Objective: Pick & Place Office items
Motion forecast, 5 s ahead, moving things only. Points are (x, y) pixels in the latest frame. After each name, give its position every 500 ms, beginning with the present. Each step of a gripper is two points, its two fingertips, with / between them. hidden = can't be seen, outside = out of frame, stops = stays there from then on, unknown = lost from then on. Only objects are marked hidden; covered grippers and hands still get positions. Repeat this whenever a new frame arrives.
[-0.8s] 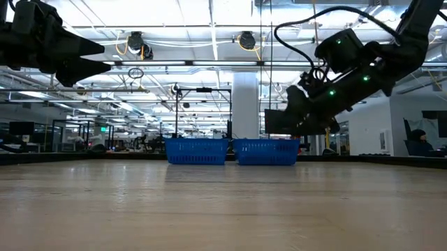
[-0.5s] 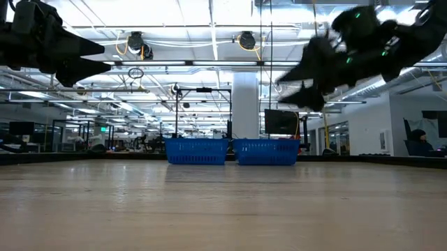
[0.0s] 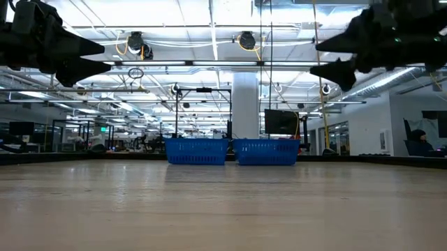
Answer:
robot's right gripper: (314, 50)/(309, 72) (334, 57)/(327, 77) (358, 34)/(337, 60) (344, 71)/(337, 84) (357, 77)/(344, 87) (364, 84)/(345, 88) (362, 77)/(344, 83) stops

